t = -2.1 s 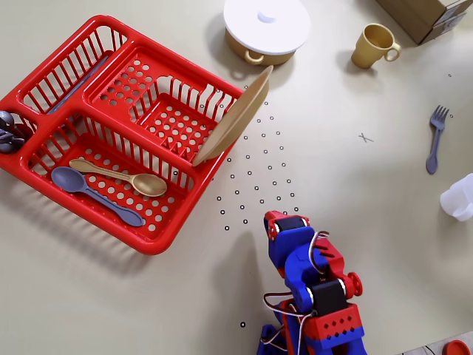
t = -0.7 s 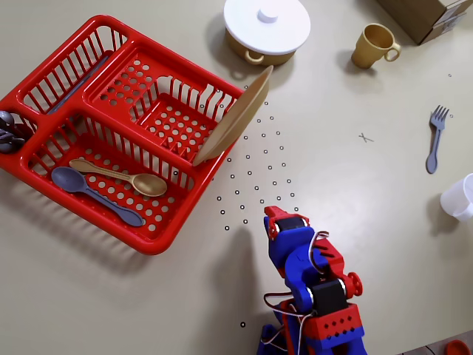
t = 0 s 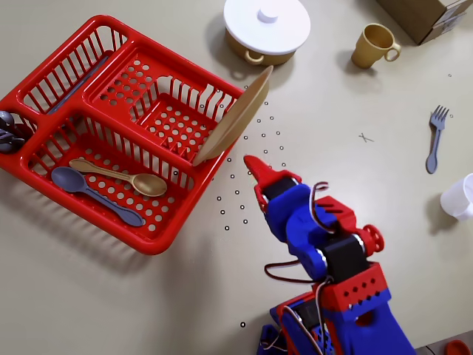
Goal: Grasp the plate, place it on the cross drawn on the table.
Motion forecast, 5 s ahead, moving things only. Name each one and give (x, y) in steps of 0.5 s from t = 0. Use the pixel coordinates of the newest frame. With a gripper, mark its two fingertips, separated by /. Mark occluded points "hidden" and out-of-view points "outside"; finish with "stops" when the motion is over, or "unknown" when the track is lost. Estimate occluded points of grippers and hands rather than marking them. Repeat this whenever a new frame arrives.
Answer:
tan plastic plate: (234, 116) (234, 116) (234, 116) (234, 116) (234, 116) (233, 116) (231, 117) (229, 117) (225, 113) (220, 108) (262, 94)
red and blue gripper: (245, 157)/(260, 194) (225, 139)/(253, 183) (220, 120)/(247, 160) (215, 119)/(240, 152) (199, 110)/(230, 138) (203, 112)/(228, 134) (213, 116)/(228, 131) (222, 120)/(228, 129) (228, 114)/(232, 120) (233, 104)/(237, 110) (279, 91)/(282, 97)

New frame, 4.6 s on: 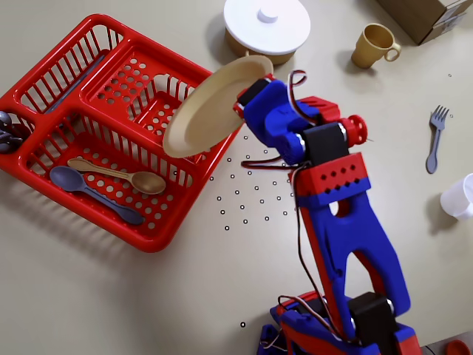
tan plastic plate: (219, 106) (273, 91) (328, 76) (372, 72) (372, 107) (371, 116) (370, 125) (367, 128) (361, 124) stops
red and blue gripper: (234, 102)/(238, 108) (290, 89)/(293, 95) (347, 75)/(348, 82) (392, 71)/(392, 78) (391, 102)/(391, 109) (383, 119)/(384, 125) (375, 135)/(376, 141) (372, 138)/(372, 146) (375, 141)/(375, 150) (351, 141)/(348, 150) (309, 129)/(306, 136)

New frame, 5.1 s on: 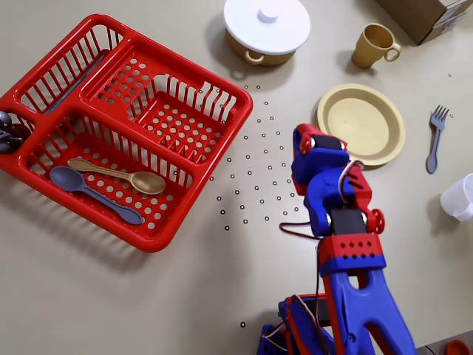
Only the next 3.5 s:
red and blue gripper: (300, 126)/(297, 133) (280, 182)/(276, 186) (280, 192)/(277, 196) (281, 201)/(278, 206) (281, 211)/(279, 216) stops

